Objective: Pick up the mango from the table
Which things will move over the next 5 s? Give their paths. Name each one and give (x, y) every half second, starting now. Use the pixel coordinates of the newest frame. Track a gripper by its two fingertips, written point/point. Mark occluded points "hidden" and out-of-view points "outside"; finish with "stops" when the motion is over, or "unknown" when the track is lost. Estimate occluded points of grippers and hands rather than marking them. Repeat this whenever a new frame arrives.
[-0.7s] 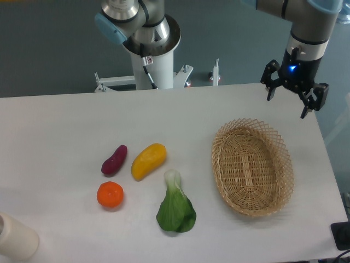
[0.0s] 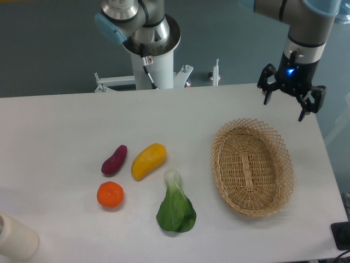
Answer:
yellow mango: (149, 161) (149, 161) (149, 161) (149, 161) (149, 161) (149, 161) (148, 163) (159, 167) (175, 166) (205, 150) (226, 138)
gripper: (295, 120)/(264, 104) (266, 143)/(235, 130) (212, 156)/(186, 141) (185, 156)/(164, 138) (166, 160)/(146, 143) (163, 164)/(143, 148) (160, 164)/(143, 150) (159, 165)/(146, 155) (181, 166)/(166, 156) (211, 151)/(195, 141) (237, 136)/(221, 125)

